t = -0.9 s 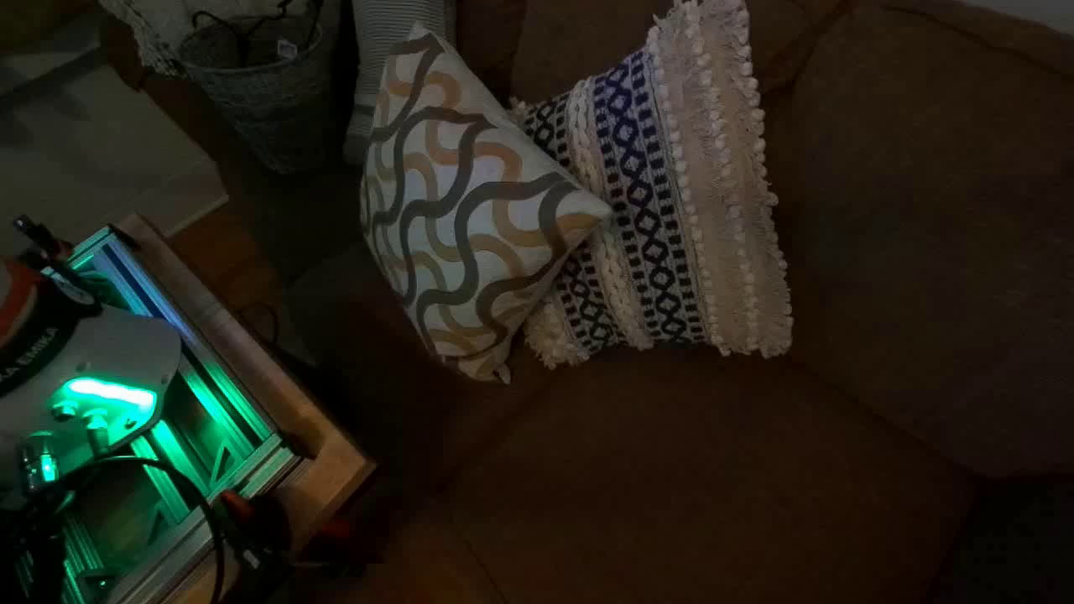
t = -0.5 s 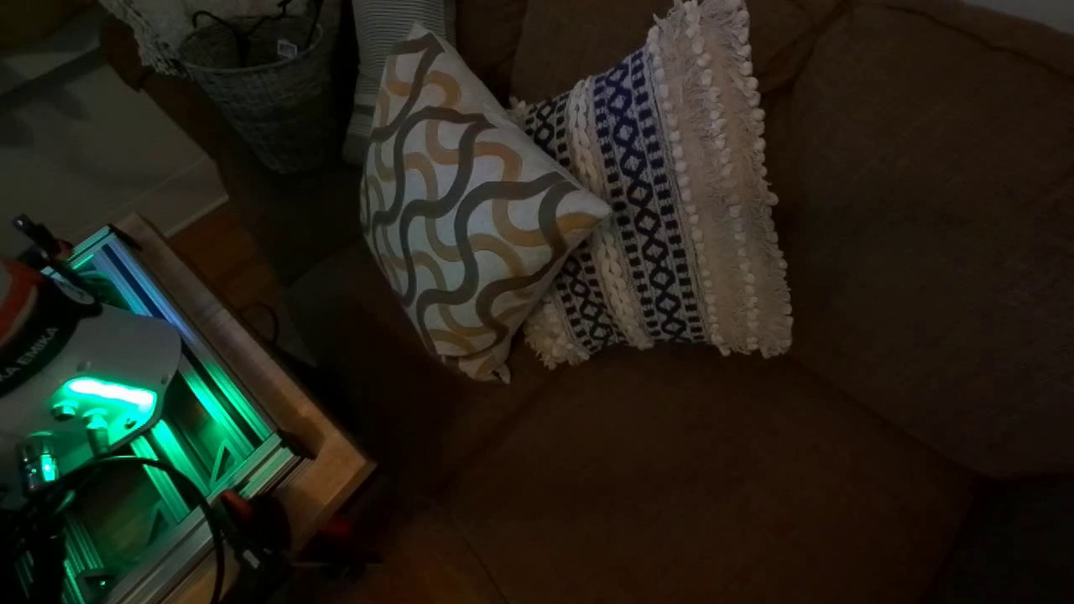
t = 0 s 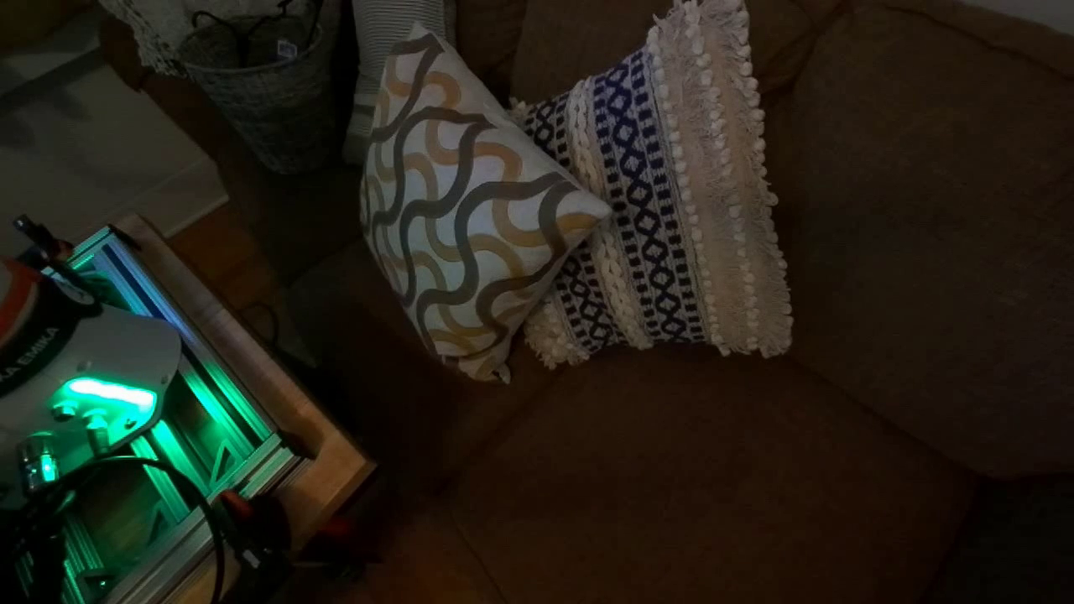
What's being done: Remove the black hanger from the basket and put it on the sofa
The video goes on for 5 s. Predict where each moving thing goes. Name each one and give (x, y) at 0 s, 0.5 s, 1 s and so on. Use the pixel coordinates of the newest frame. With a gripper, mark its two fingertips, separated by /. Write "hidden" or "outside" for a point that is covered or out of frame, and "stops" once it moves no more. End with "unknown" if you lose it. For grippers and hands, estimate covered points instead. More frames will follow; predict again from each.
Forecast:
robot gripper: outside outside outside outside outside outside (237, 35)/(282, 8) (241, 40)/(280, 16) (245, 41)/(268, 26) outside outside

